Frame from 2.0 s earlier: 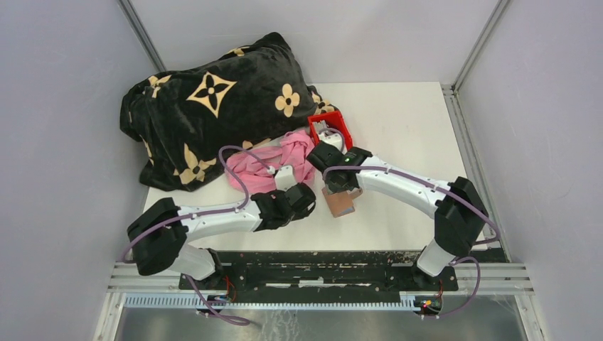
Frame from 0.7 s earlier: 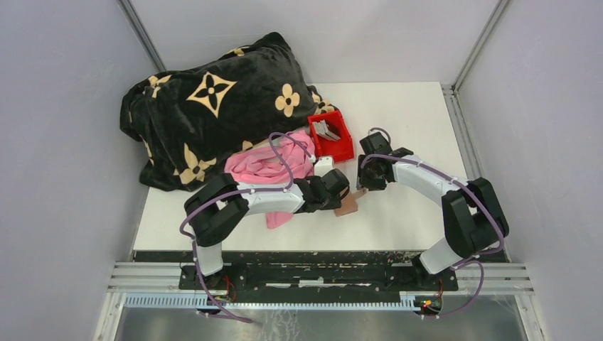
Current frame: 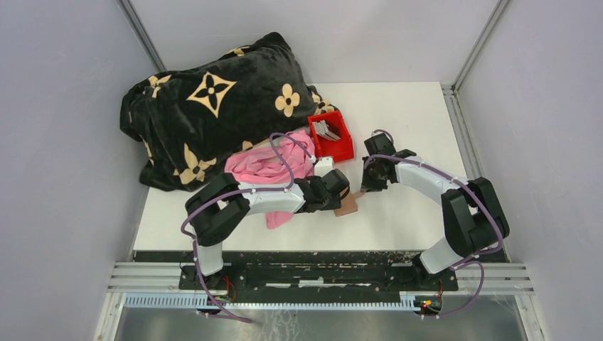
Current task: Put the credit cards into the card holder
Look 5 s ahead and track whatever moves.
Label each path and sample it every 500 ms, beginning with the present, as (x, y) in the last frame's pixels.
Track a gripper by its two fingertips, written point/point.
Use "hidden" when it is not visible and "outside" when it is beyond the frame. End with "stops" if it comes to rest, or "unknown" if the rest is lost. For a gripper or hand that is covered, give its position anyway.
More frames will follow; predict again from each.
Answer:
robot's right gripper: (363, 189)/(366, 189) (363, 187)/(364, 188) (362, 187)/(363, 187) (359, 189)/(362, 189) (359, 190)/(359, 190) (349, 191)/(349, 191) stops

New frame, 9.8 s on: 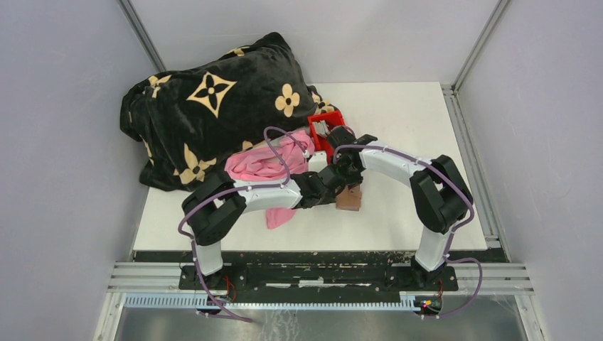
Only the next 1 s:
robot's left gripper: (321, 197)/(332, 196) (305, 167)/(319, 165) (249, 170)/(276, 165)
robot's right gripper: (338, 189)/(348, 187) (361, 144)/(380, 144) (399, 157)/(430, 161)

